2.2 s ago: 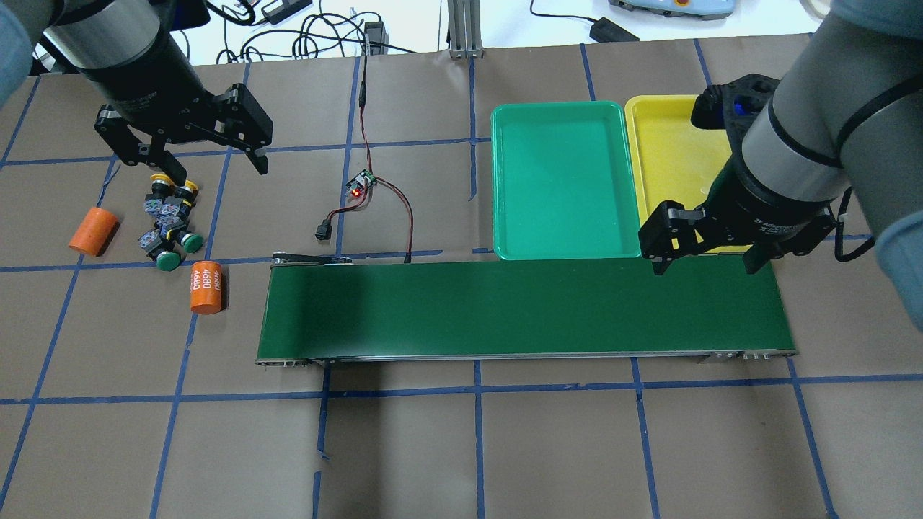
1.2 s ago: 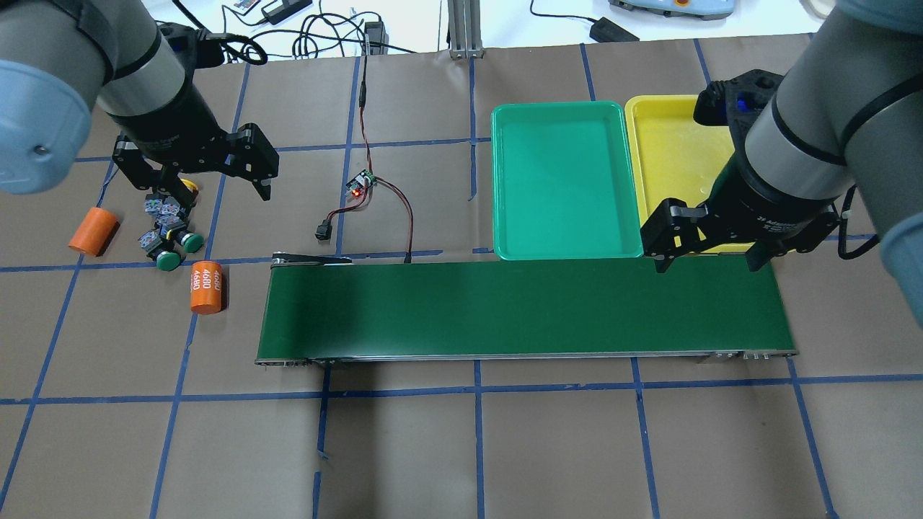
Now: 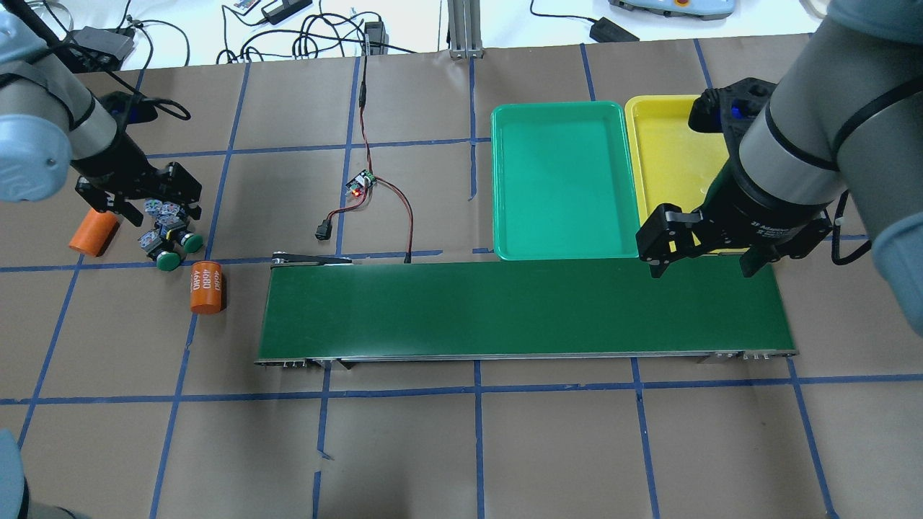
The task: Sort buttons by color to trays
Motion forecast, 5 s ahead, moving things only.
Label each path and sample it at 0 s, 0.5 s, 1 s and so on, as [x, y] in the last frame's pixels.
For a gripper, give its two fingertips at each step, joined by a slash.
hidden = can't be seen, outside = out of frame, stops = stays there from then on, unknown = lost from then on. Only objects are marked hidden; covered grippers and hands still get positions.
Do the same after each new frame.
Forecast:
orange cylinder with white print: [206, 287] [206, 287] [205, 286] [219, 274] [246, 251] [285, 279] [305, 299] [325, 307] [338, 313] [350, 313] [360, 311]
robot's left gripper: [143, 222]/[197, 216] [178, 264]/[227, 257] [188, 289]/[228, 283] [192, 267]/[217, 268] [236, 241]/[255, 255] [287, 269]/[296, 294] [309, 289]/[317, 315] [311, 273]/[329, 320] [245, 233]/[268, 275] [160, 202]/[173, 241] [79, 198]/[99, 231]

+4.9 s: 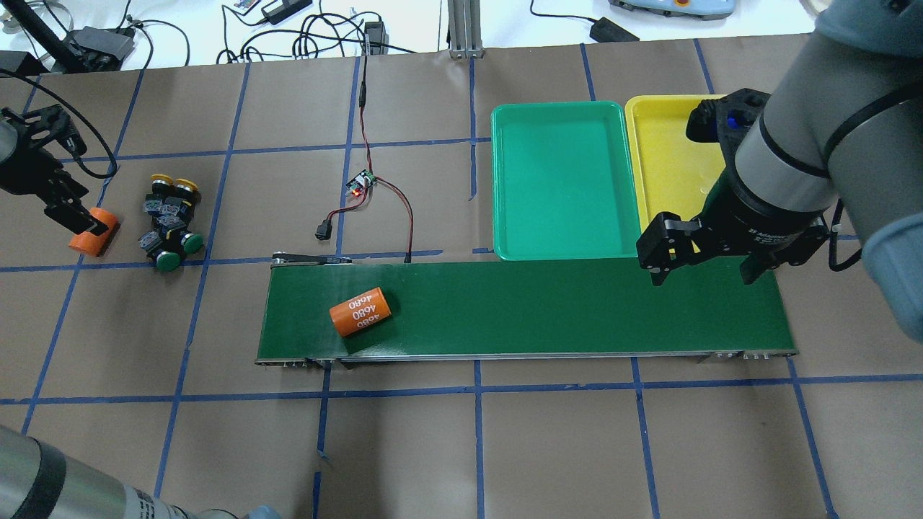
orange cylinder with white print: [359, 311] [370, 311] [382, 310] [393, 310] [404, 310] [416, 310] [427, 310] [438, 309] [449, 308] [461, 308] [471, 308]
plain orange cylinder: [94, 231] [94, 231] [94, 230] [101, 217] [107, 205] [206, 234] [285, 270] [320, 297] [341, 313] [352, 310] [360, 306]
robot's left gripper: [86, 197]/[104, 231] [53, 215]/[82, 238] [75, 224]/[107, 240] [88, 223]/[105, 232] [96, 195]/[114, 207] [211, 227]/[225, 247] [293, 262]/[303, 287] [305, 276]/[321, 317] [278, 255]/[300, 302] [168, 235]/[196, 267] [133, 210]/[149, 244]
robot's right gripper: [658, 276]/[740, 276] [657, 285]/[738, 284] [655, 290]/[736, 290] [654, 290]/[735, 290] [654, 290]/[735, 290] [654, 290]/[735, 290] [654, 290]/[735, 290] [656, 292]/[738, 292] stops

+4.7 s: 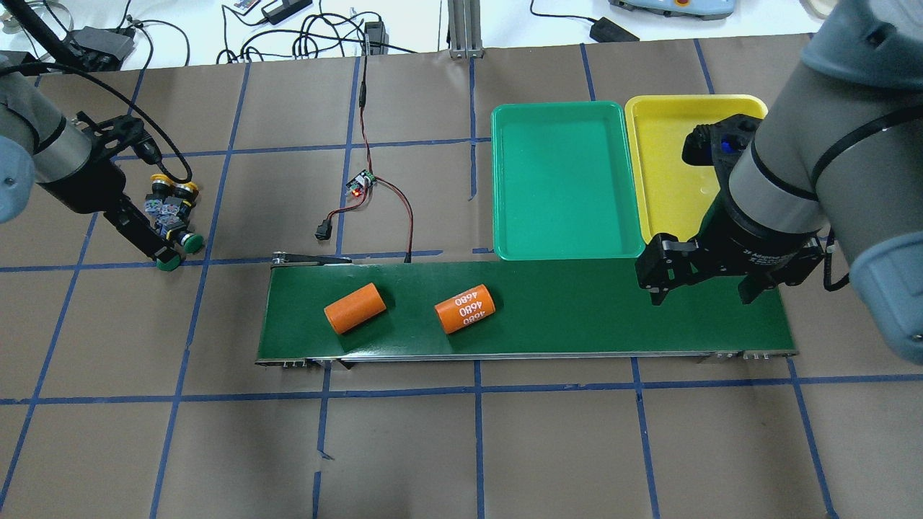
orange cylinder with white print: [464, 308] [475, 308] [485, 307] [497, 307] [508, 307] [518, 307] [529, 306] [539, 306] [550, 302] [560, 301] [572, 301]
plain orange cylinder: [355, 308] [364, 306] [374, 306] [385, 305] [395, 304] [406, 304] [417, 304] [428, 304] [440, 303] [451, 303] [462, 303]
robot's left gripper: [145, 227]/[171, 257] [136, 207]/[144, 244] [152, 210]/[151, 249] [164, 210]/[159, 250] [170, 207]/[159, 249] [183, 212]/[169, 254] [184, 217]/[171, 258] [190, 219]/[179, 257] [192, 220]/[183, 258] [192, 223]/[185, 260] [195, 231]/[191, 252]

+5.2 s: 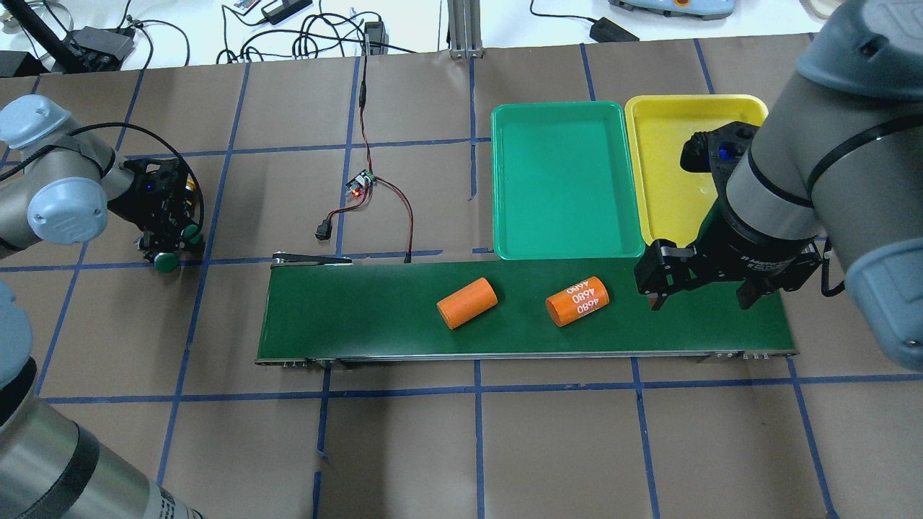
orange cylinder with white print: [577, 301] [589, 300] [599, 300] [610, 300] [622, 300] [633, 300] [645, 300] [658, 299] [672, 298] [685, 298] [696, 298]
plain orange cylinder: [467, 303] [478, 303] [488, 303] [500, 303] [512, 301] [524, 301] [536, 301] [546, 299] [555, 297] [566, 296] [578, 296]
green push button: [179, 229] [181, 219] [213, 216] [280, 268] [329, 304] [345, 306] [356, 306] [367, 306] [378, 306] [390, 306] [403, 305]
robot's left gripper: [195, 231]/[192, 249] [197, 221]/[196, 239] [229, 213]/[234, 230] [300, 259]/[311, 275] [347, 296]/[360, 312] [329, 269]/[362, 300] [220, 237]/[264, 255] [136, 245]/[176, 257] [133, 236]/[167, 254] [137, 237]/[168, 257] [141, 238]/[170, 260]

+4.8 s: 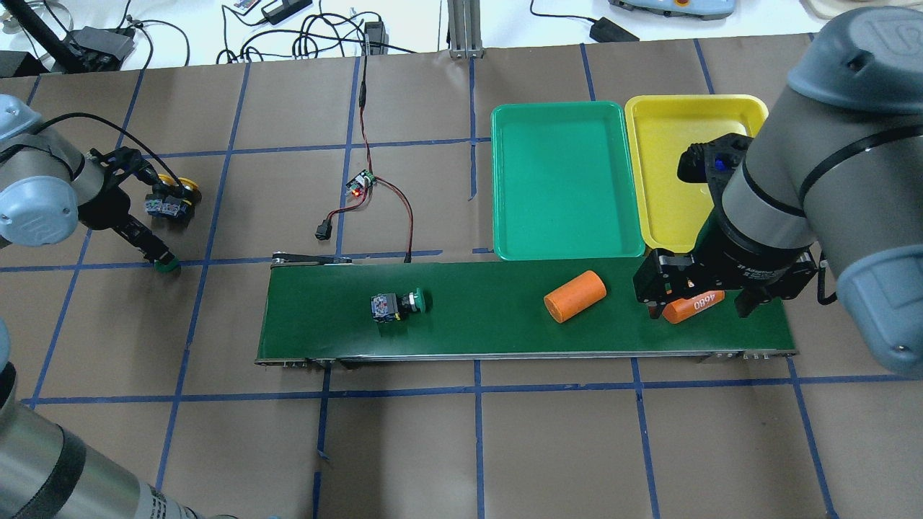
orange cylinder with white print: [692, 298] [703, 298] [714, 298] [725, 297] [736, 297] [746, 297] [754, 297] hidden hidden [790, 284] hidden
plain orange cylinder: [574, 296] [586, 296] [597, 296] [608, 296] [619, 296] [631, 296] [641, 296] [652, 296] [663, 295] [674, 293] [685, 293]
green push button: [398, 306] [410, 304] [421, 304] [432, 304] [443, 304] [453, 304] [464, 304] [474, 303] [485, 303] [495, 303] [506, 303]
green push button: [157, 252] [157, 252] [157, 252] [157, 252] [158, 253] [160, 255] [185, 255] [277, 279] [332, 296] [346, 294] [356, 293]
robot's left gripper: [141, 238]/[169, 260] [143, 238]/[171, 260] [140, 235]/[168, 257] [137, 234]/[165, 257] [141, 239]/[169, 261] [148, 246]/[172, 264] [166, 244]/[199, 254] [266, 265]/[312, 267] [313, 306]/[360, 305] [301, 266]/[357, 265] [219, 228]/[273, 229]
robot's right gripper: [655, 310]/[735, 309] [656, 310]/[735, 309] [656, 314]/[736, 313] [656, 318]/[736, 318] [655, 318]/[735, 318] [655, 319]/[735, 319] [655, 319]/[735, 319] [655, 319]/[735, 319] [655, 317]/[735, 318] [652, 296]/[731, 314] [647, 255]/[721, 284]

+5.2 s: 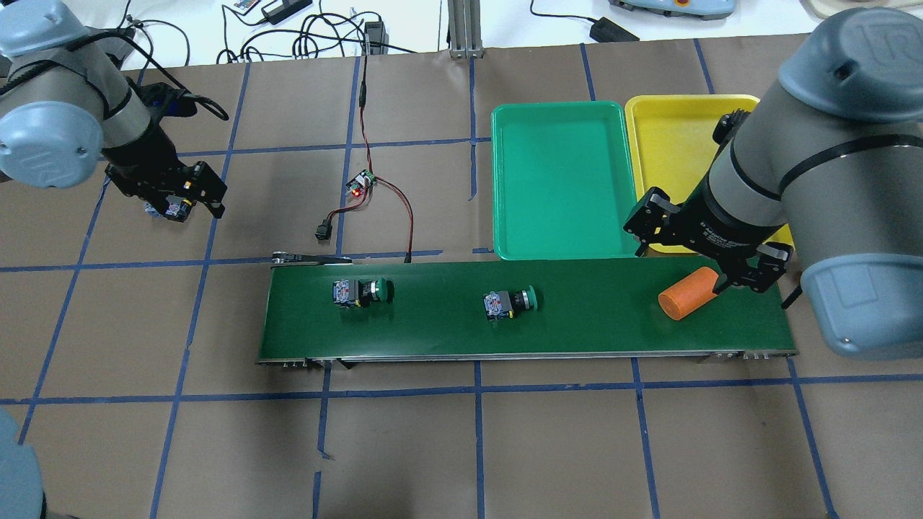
plain orange cylinder: [689, 293] [699, 293] [709, 291] [719, 289] [730, 287] [738, 286] [747, 285] [758, 284] [770, 283] [782, 283] [822, 297]
green push button: [511, 303] [521, 303] [531, 303] [541, 303] [551, 303] [561, 302] [571, 301] [576, 259] [581, 214] [575, 202] [571, 196]
green push button: [361, 293] [371, 293] [381, 292] [391, 292] [401, 291] [411, 291] [421, 291] [431, 291] [440, 291] [451, 291] [460, 291]
yellow push button: [157, 195] [157, 195] [157, 195] [157, 195] [157, 195] [153, 195] [149, 195] [215, 213] [284, 232] [340, 266] [337, 291]
robot's left gripper: [168, 210]/[219, 214] [119, 175]/[163, 182] [113, 148]/[154, 159] [123, 159]/[162, 168] [130, 175]/[168, 182] [134, 181]/[170, 186] [144, 186]/[160, 188] [141, 172]/[160, 173] [239, 200]/[261, 197] [327, 253]/[351, 251] [324, 280]/[349, 280]
robot's right gripper: [643, 250]/[714, 284] [635, 243]/[695, 287] [619, 244]/[666, 294] [556, 243]/[591, 293] [546, 250]/[575, 299] [546, 262]/[571, 310] [556, 280]/[578, 322] [561, 284]/[572, 305] [567, 207]/[579, 228] [574, 176]/[587, 201] [580, 149]/[606, 196]

